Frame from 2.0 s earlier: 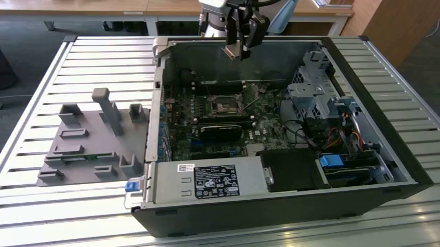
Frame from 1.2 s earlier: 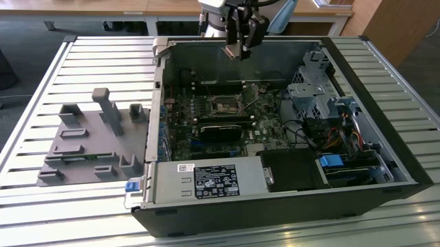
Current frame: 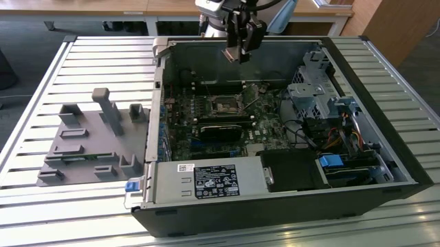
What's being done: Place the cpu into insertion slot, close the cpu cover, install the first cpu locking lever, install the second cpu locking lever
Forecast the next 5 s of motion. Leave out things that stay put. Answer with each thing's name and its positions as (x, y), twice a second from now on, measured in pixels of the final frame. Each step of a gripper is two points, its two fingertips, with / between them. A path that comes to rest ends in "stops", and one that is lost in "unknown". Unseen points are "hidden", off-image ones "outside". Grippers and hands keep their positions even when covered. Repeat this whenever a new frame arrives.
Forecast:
silver CPU chip: (234, 54) (233, 55) (233, 57) (233, 59) (232, 61) (232, 62) (232, 64) (232, 66) (232, 68) (231, 71) (231, 72)
gripper: (243, 77)/(233, 64) (243, 79)/(233, 66) (242, 81)/(234, 68) (242, 82)/(234, 68) (240, 82)/(233, 69) (240, 85)/(232, 72) (239, 88)/(232, 75) (239, 89)/(232, 76) (238, 91)/(233, 78) (238, 94)/(233, 80) (238, 95)/(234, 82)

